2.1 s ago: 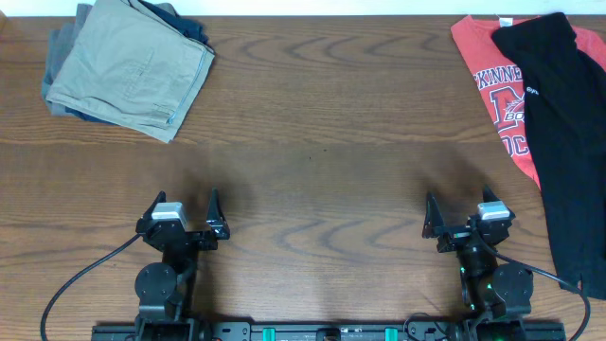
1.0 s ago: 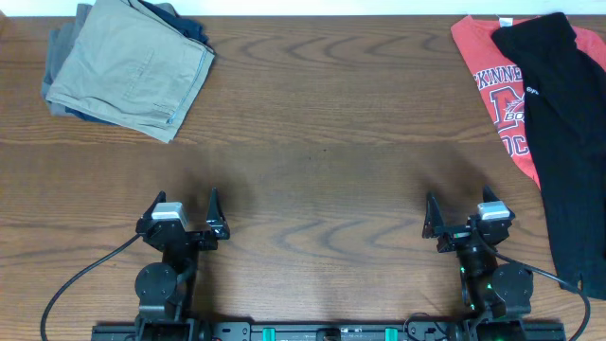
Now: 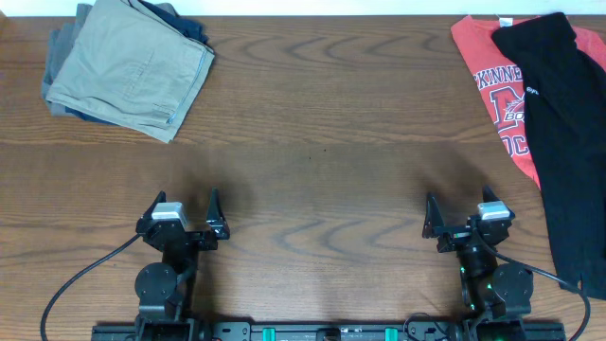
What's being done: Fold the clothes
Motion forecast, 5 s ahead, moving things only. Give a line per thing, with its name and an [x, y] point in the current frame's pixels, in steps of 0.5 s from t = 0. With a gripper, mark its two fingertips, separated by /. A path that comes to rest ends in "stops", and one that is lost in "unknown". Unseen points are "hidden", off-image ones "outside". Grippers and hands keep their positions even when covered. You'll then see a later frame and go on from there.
black t-shirt: [571, 144] [571, 144] [571, 144] [571, 144] [571, 144] [571, 144] [571, 144] [571, 144] [571, 144] [571, 143] [548, 142]
robot's right gripper: [431, 193]/[482, 187] [431, 193]/[482, 187] [400, 215]/[432, 190] [425, 199]/[462, 172] [539, 70]/[598, 89] [600, 99]/outside [594, 135]/outside [587, 138]/[604, 155] [591, 145]/[593, 148] outside [481, 52]/[481, 52]

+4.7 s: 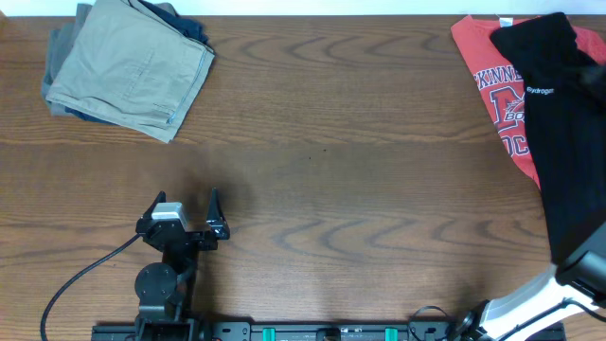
black t-shirt: [571, 140] [532, 143] [472, 153] [422, 167] [407, 172] [407, 172] [407, 172] [393, 172] [371, 173] [363, 174] [357, 175]
red printed t-shirt: [554, 128] [550, 130] [529, 135] [508, 139] [502, 140] stops
robot's right gripper: [586, 71]/[586, 71] [413, 58]/[413, 58] [286, 121]/[286, 121] [261, 157]/[285, 146] [420, 83]/[463, 94] [461, 109]/[503, 125] [474, 119]/[474, 119] [423, 89]/[423, 89] [300, 102]/[304, 101] [423, 71]/[457, 81] [403, 109]/[438, 110]

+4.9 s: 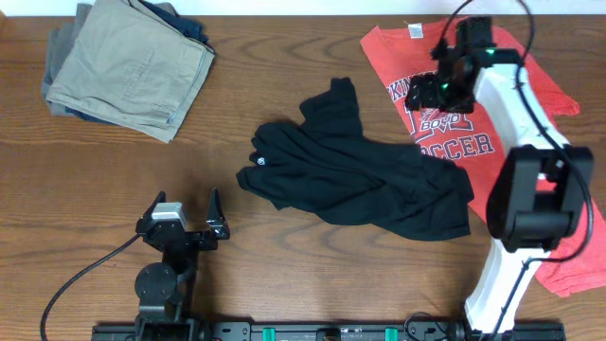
red printed t-shirt: [502, 140] [502, 140] [504, 141] [543, 178] [567, 193] [574, 196] [575, 195] [582, 172] [583, 156] [583, 153] [584, 149]
robot's right gripper: [407, 103]/[443, 105] [399, 119]/[430, 116] [428, 115]/[428, 115] [540, 155]/[540, 155] [604, 131]/outside [577, 166]/[597, 185] [561, 183]/[584, 207] [594, 157]/[595, 157] [590, 92]/outside [548, 147]/[585, 176] [556, 195]/[577, 211]

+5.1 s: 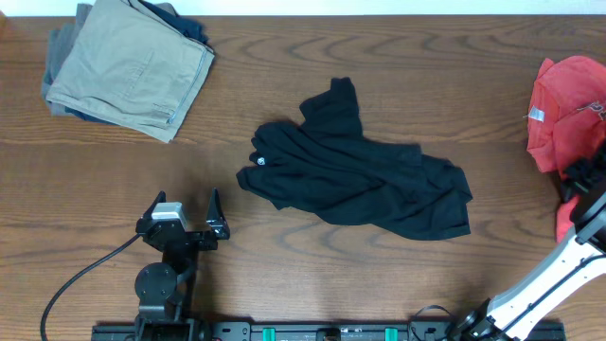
robot's left gripper: [162, 194]/[212, 193] [162, 194]/[212, 193] [162, 194]/[212, 193] [162, 194]/[212, 193] [162, 194]/[212, 193] [162, 194]/[212, 193] [162, 194]/[212, 193] [162, 194]/[212, 193] [162, 194]/[212, 193] [162, 194]/[212, 193] [208, 197]/[248, 206]
robot's right gripper: [568, 204]/[582, 215] outside [549, 72]/[586, 105] [393, 74]/[440, 82] [368, 109]/[417, 106] [363, 125]/[416, 119] [372, 170]/[422, 164] [357, 201]/[401, 199] [377, 202]/[380, 202] [405, 194]/[405, 194] [419, 197]/[419, 197]

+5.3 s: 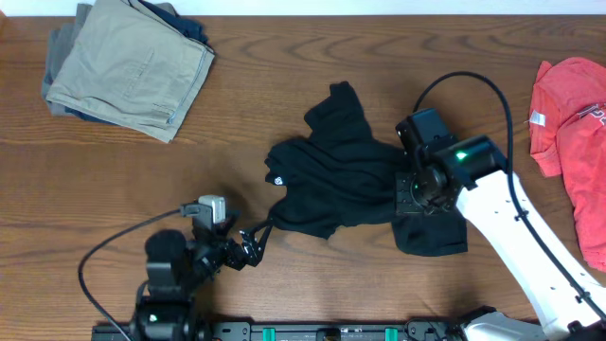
black t-shirt: [363, 180] [363, 180] [363, 180] [363, 180] [362, 181] [355, 188] [339, 206] [323, 223] [317, 231] stops
robot's left gripper: [236, 212]/[269, 224] [237, 214]/[276, 221] [248, 220]/[285, 225] [251, 211]/[292, 219] [257, 208]/[291, 216] [273, 217]/[274, 217] [256, 192]/[257, 192] [228, 203]/[230, 203] [221, 214]/[223, 214] stops
robot's right gripper: [413, 203]/[413, 203] [408, 208]/[408, 208] [407, 207]/[407, 207] [407, 206]/[407, 206] [407, 207]/[408, 207] [407, 207]/[408, 207] [423, 204]/[424, 205] [409, 198]/[461, 202] [401, 226]/[433, 229] [410, 234]/[430, 237] [411, 237]/[425, 239]

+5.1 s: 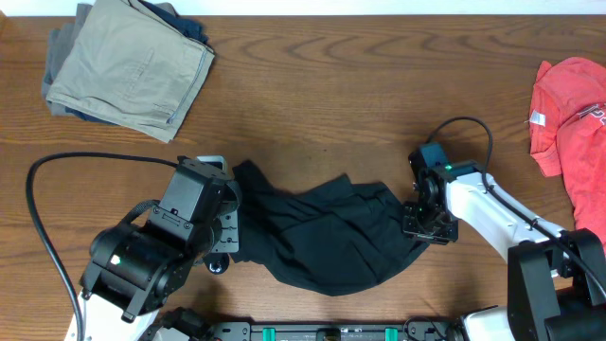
black t-shirt: [317, 232] [317, 232] [317, 232] [317, 232] [318, 232] [323, 217] [321, 203] [329, 205] [391, 128] [411, 54] [374, 81]
robot's left gripper: [222, 215]/[223, 215] [222, 215]/[223, 215] [222, 215]/[223, 215] [221, 216]/[222, 217] [221, 216]/[222, 216] [220, 197]/[221, 197] [157, 187]/[159, 188] [149, 200]/[150, 201] [259, 36]/[261, 36] outside [243, 104]/[245, 104]
robot's right gripper: [410, 238]/[426, 241] [411, 248]/[431, 252] [414, 258]/[442, 264] [409, 249]/[428, 253] [418, 251]/[418, 251] [441, 216]/[441, 216] [549, 161]/[549, 161] [592, 155]/[592, 155] [589, 42]/[589, 42] outside [567, 108]/[567, 108]

